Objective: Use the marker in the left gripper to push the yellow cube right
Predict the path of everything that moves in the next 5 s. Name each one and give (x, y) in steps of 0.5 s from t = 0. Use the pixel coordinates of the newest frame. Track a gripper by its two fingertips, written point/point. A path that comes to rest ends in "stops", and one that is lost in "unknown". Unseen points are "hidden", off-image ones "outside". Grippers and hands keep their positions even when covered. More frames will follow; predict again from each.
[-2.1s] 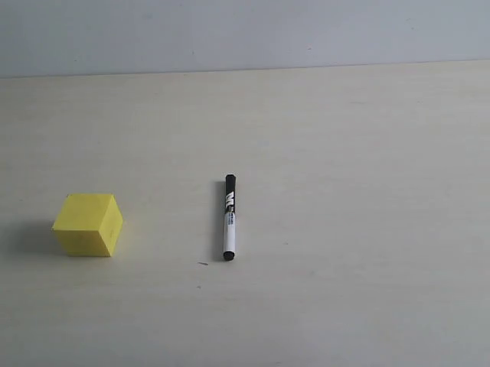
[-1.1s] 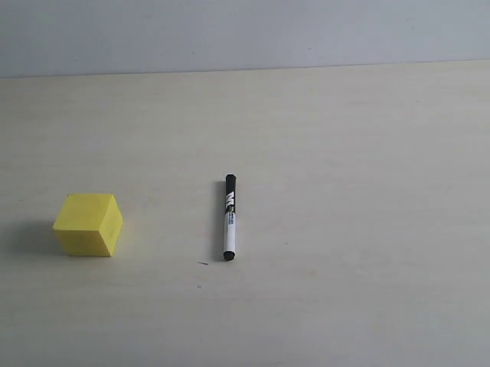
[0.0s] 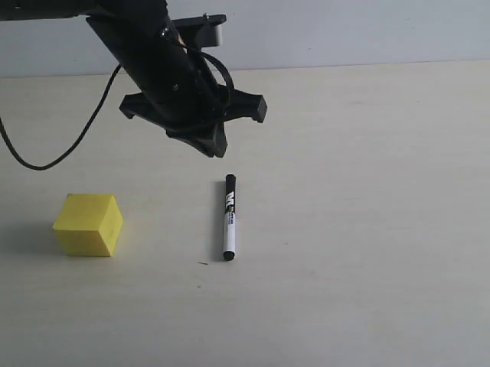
black and white marker: (230, 217) (230, 217) (230, 217) (230, 217) (230, 217) (230, 217) (230, 217) (230, 217) (230, 217) (230, 217) (229, 205)
robot's left gripper: (215, 152)/(223, 152) (204, 175)/(236, 179) (206, 175)/(238, 178) (212, 187)/(243, 189) (218, 198)/(251, 202) (204, 217)/(246, 219) (213, 238)/(252, 239) (217, 235)/(255, 236) (222, 236)/(249, 236) (218, 238)/(251, 239) (225, 240)/(240, 241)

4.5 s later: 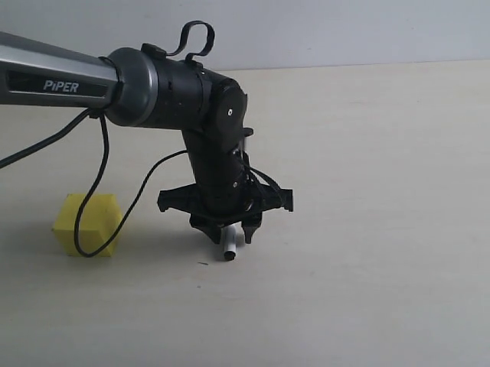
black and white marker: (230, 217) (229, 205) (203, 149) (85, 127) (16, 157) (5, 185) (1, 208) (0, 227) (15, 220) (58, 213) (46, 218)
yellow cube: (88, 224) (88, 224) (88, 224) (88, 224) (88, 224) (88, 224) (88, 224) (88, 224) (115, 223) (146, 222) (155, 222)
robot's left gripper: (218, 238)/(251, 239) (225, 240)/(240, 241) (194, 157)/(207, 166) (30, 128)/(39, 142) outside outside outside outside outside (17, 211)/(12, 225) (14, 216)/(10, 230)

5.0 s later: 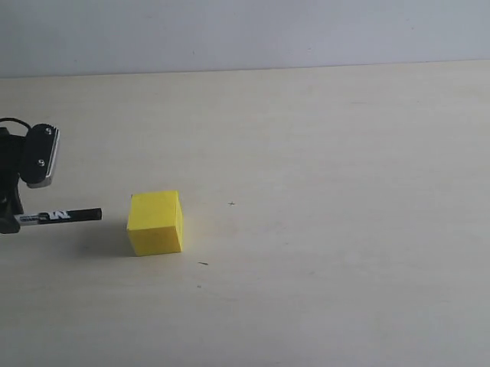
black and white marker: (46, 218) (92, 224) (98, 235) (138, 224) (141, 219) (133, 209) (137, 203) (149, 201) (131, 184) (90, 199) (104, 211)
yellow cube: (155, 222) (182, 221) (193, 220) (218, 218) (220, 216) (224, 214) (227, 213) (235, 211) stops
robot's left gripper: (14, 216)/(10, 230) (82, 222)/(76, 237) (67, 238)/(63, 252) (109, 226)/(106, 240) (118, 222)/(116, 236) (113, 214)/(112, 228) (116, 207)/(115, 221) (143, 199)/(142, 213) (105, 187)/(103, 201) (61, 193)/(58, 206) (88, 218)/(84, 232)

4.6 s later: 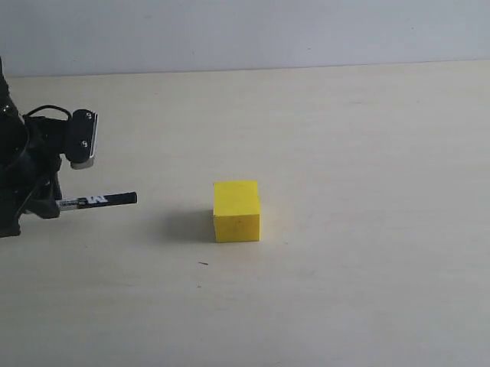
black and white marker: (80, 203) (109, 213) (139, 223) (151, 214) (168, 217) (174, 215) (205, 213) (175, 215) (212, 211) (237, 219) (232, 205)
yellow cube: (237, 211) (237, 211) (237, 211) (245, 211) (266, 212) (270, 211) (283, 209) (283, 209) (290, 209) (328, 209) (346, 202)
robot's left gripper: (54, 201)/(50, 215) (99, 217)/(95, 230) (113, 224)/(109, 237) (133, 211)/(130, 224) (143, 218)/(140, 231) (143, 218)/(142, 230) (180, 215)/(180, 228) (148, 214)/(146, 226) (191, 210)/(188, 223) (208, 217)/(207, 230) (207, 200)/(206, 213)

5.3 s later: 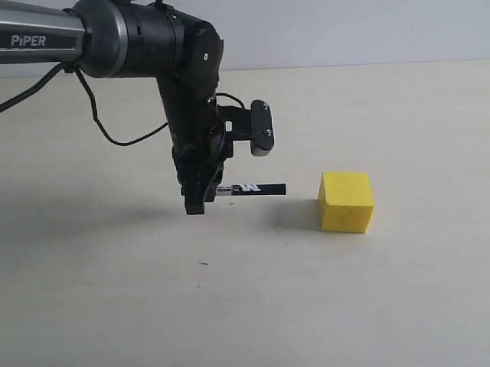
black and white marker: (232, 190) (235, 193) (239, 198) (256, 198) (274, 198) (288, 185) (270, 200) (288, 200) (294, 193) (280, 161) (219, 176)
yellow cube: (346, 202) (346, 202) (346, 202) (358, 202) (371, 202) (378, 203) (378, 203) (378, 203) (383, 203) stops
robot's left gripper: (209, 189)/(208, 201) (211, 190)/(209, 202) (215, 194)/(214, 206) (224, 195)/(223, 207) (269, 203)/(267, 215) (263, 181)/(263, 194) (232, 202)/(234, 216) (265, 195)/(267, 208) (283, 191)/(285, 204) (253, 168)/(259, 180) (203, 198)/(219, 203)

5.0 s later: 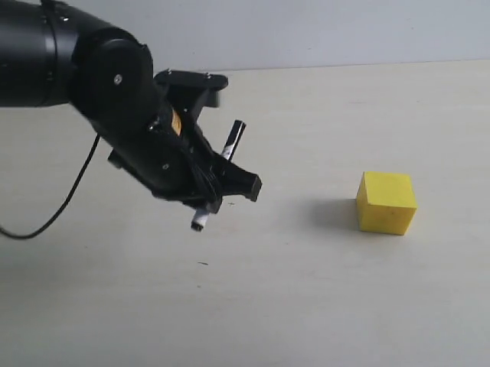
black and white marker: (219, 176) (236, 203) (228, 205) (221, 208) (221, 209) (225, 212) (228, 214) stops
robot's left gripper: (203, 198)/(219, 203) (233, 234)/(249, 231) (232, 233)/(247, 231) (213, 234)/(228, 231) (217, 237)/(232, 235) (224, 236)/(238, 233) (223, 241)/(238, 239) (220, 234)/(251, 228) (220, 235)/(254, 228) (260, 199)/(261, 199) (250, 217)/(250, 217)

